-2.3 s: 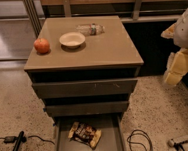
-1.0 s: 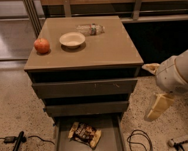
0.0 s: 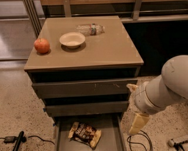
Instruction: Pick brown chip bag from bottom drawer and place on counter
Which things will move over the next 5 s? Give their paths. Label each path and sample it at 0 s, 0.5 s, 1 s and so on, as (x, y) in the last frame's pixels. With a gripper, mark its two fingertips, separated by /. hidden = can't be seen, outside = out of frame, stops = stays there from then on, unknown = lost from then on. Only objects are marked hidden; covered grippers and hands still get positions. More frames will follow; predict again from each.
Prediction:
robot gripper: (127, 86)/(131, 134) (123, 92)/(124, 136) (119, 98)/(117, 138) (117, 103)/(113, 139) (119, 103)/(115, 138) (119, 101)/(115, 137) (117, 102)/(114, 137) (114, 105)/(111, 139) (111, 110)/(108, 141) (108, 114)/(105, 143) (106, 116)/(104, 144)

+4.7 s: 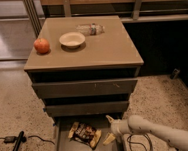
robot gripper: (107, 116)/(104, 144) (106, 116)/(103, 144) (104, 117)/(101, 144) (101, 120)/(99, 145) (100, 122)/(98, 147) (99, 124)/(98, 148) (99, 124)/(98, 149) (97, 125)/(95, 150) (95, 126)/(92, 150) (92, 126)/(90, 150) (90, 126)/(88, 150)

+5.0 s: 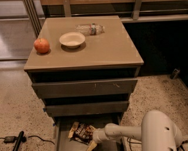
brown chip bag: (85, 134) (85, 134) (85, 134) (84, 134) (84, 135) (84, 136) (83, 138) (85, 139) (87, 137) (90, 133) (93, 129)
robot gripper: (90, 126)/(88, 150) (90, 127)/(87, 150) (90, 127)/(87, 150) (89, 129)/(87, 148) (88, 130)/(86, 145) (88, 132)/(86, 142) (88, 134)/(86, 141) (90, 135)/(89, 141) (93, 132)/(92, 138) (97, 128)/(97, 135) (101, 124)/(101, 131)

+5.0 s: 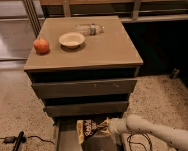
brown chip bag: (93, 129) (102, 123) (108, 119) (114, 105) (123, 91) (127, 76) (122, 68) (113, 55) (110, 51) (108, 47) (105, 39)
robot gripper: (101, 124)/(101, 131) (109, 119)/(110, 125) (115, 116)/(116, 122) (122, 102)/(125, 110) (133, 88)/(136, 97) (139, 73)/(143, 83) (134, 64)/(138, 75) (126, 49)/(129, 59) (123, 44)/(126, 54) (120, 40)/(123, 50) (116, 33)/(118, 42)

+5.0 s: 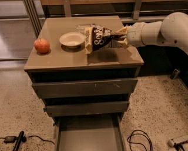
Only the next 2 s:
brown chip bag: (105, 39) (103, 40) (100, 40) stops
robot gripper: (116, 33)/(118, 42) (113, 33)/(114, 42) (110, 34)/(111, 42) (111, 35)/(110, 44) (111, 37)/(110, 45)

